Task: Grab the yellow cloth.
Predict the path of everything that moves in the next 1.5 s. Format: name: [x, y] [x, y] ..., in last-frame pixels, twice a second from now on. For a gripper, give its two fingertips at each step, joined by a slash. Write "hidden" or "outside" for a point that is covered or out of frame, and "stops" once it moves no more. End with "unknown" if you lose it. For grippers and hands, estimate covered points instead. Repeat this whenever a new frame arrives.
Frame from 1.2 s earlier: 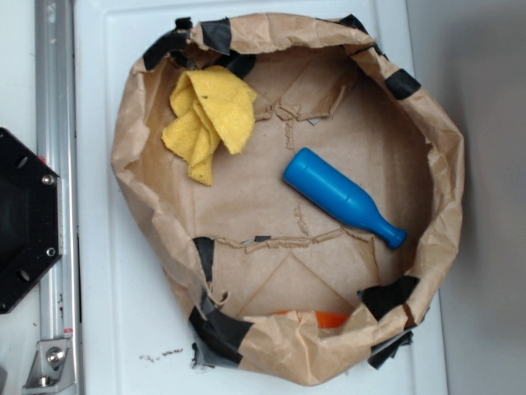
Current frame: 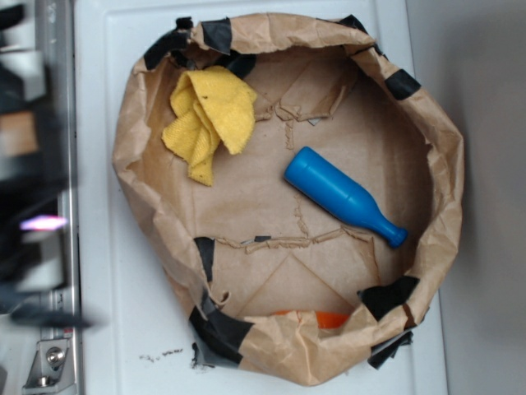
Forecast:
black robot gripper: outside outside [265, 125]/[215, 92] [246, 110]/[221, 98]

